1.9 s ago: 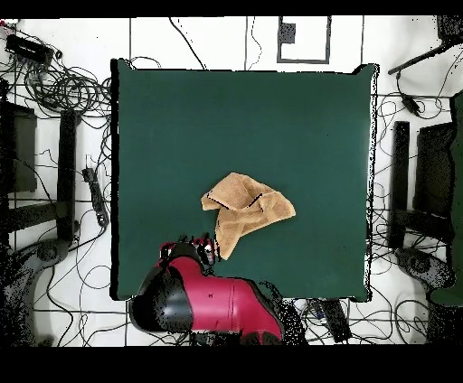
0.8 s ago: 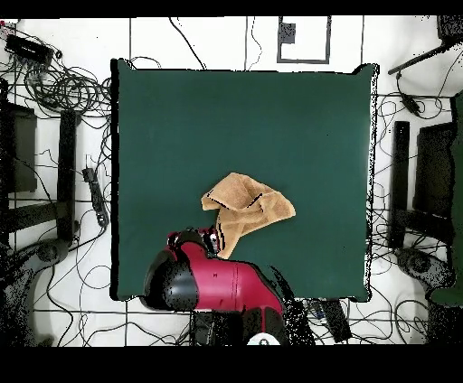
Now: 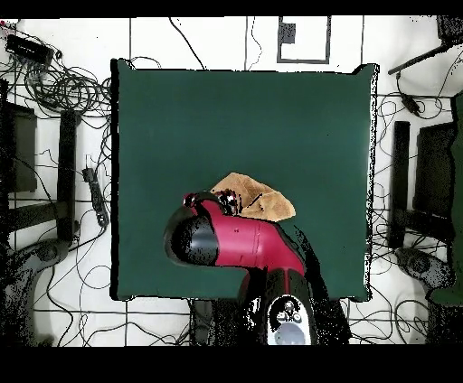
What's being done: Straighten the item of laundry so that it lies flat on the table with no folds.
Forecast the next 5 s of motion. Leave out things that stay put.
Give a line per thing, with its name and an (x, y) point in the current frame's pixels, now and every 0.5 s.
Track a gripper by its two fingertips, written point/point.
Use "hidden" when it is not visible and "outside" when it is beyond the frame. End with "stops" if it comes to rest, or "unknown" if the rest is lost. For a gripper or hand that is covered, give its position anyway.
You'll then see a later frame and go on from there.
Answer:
gripper: (209, 194)/(225, 193) (226, 176)/(242, 176) (231, 170)/(247, 170) (223, 176)/(239, 174) (222, 183)/(237, 183) (234, 189)/(249, 192) (243, 197)/(257, 203) (246, 200)/(259, 208) (244, 200)/(257, 208) (244, 202)/(256, 209) (243, 208)/(243, 208)

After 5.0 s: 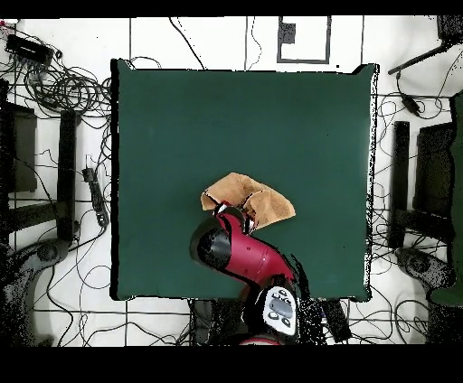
tan towel: (244, 209) (243, 209) (245, 205) (245, 192) (245, 182) (242, 177) (234, 181) (219, 188) (209, 193) (212, 192) (217, 189)
gripper: (243, 208)/(243, 208) (240, 206)/(240, 206) (242, 182)/(242, 182) (241, 152)/(241, 152) (241, 140)/(241, 140) (244, 146)/(244, 146) (230, 161)/(230, 161) (214, 187)/(214, 187) (201, 209)/(201, 209) (218, 200)/(218, 200) (226, 192)/(226, 192)

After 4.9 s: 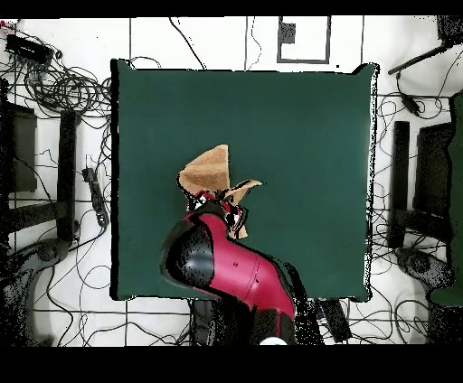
tan towel: (214, 190) (226, 186) (243, 184) (255, 174) (261, 165) stops
gripper: (225, 193)/(225, 193) (236, 184)/(236, 184) (264, 179)/(264, 179) (277, 165)/(277, 165) (283, 151)/(291, 153) (272, 155)/(290, 160) (229, 157)/(248, 161) (211, 147)/(229, 150) (224, 154)/(241, 157) (231, 171)/(246, 174) (224, 178)/(239, 181)

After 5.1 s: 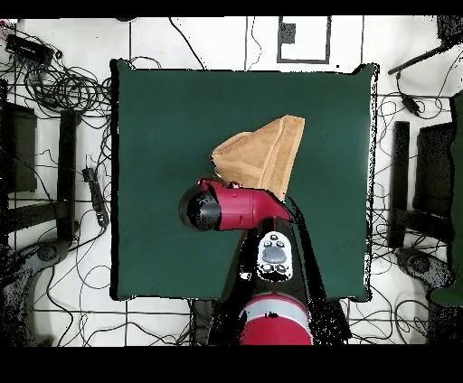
tan towel: (263, 163) (263, 163) (263, 163) (263, 163) (264, 162) (265, 162) (268, 160) (269, 157) (278, 149) (295, 137) (301, 134)
gripper: (218, 182)/(232, 184) (221, 182)/(234, 185) (230, 184)/(242, 189) (236, 181)/(249, 186) (238, 179)/(250, 183) (239, 177)/(252, 182) (245, 175)/(257, 179) (246, 171)/(259, 175) (255, 162)/(268, 165) (278, 156)/(291, 159) (286, 152)/(299, 156)

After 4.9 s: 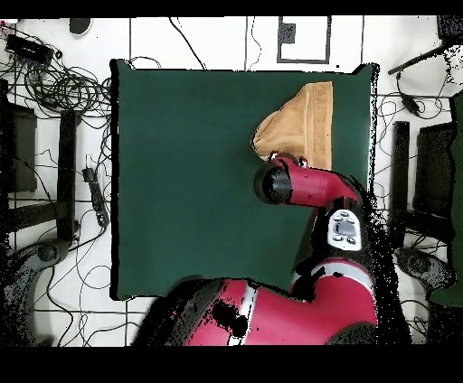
tan towel: (301, 134) (302, 133) (301, 133) (292, 133) (288, 134) stops
gripper: (286, 153)/(299, 157) (287, 149)/(298, 156) (284, 148)/(295, 154) (262, 147)/(275, 152) (233, 148)/(246, 150) (236, 151)/(250, 154) (238, 158)/(251, 161) (234, 169)/(247, 172) (235, 174)/(248, 177) (237, 173)/(251, 175) (244, 166)/(258, 169)

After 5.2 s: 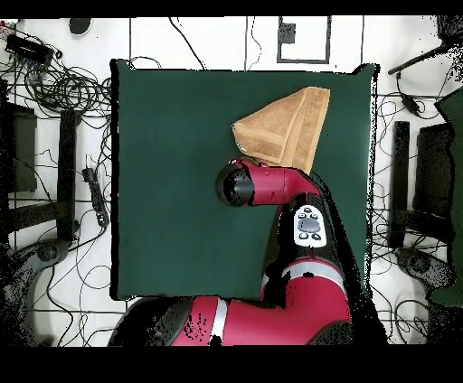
tan towel: (288, 134) (289, 131) (291, 128) stops
gripper: (245, 162)/(259, 164) (248, 157)/(261, 159) (251, 154)/(265, 156) (251, 155)/(265, 157) (252, 154)/(266, 154) (249, 143)/(263, 142) (250, 131)/(264, 129) (261, 132)/(275, 132) (264, 127)/(264, 127) stops

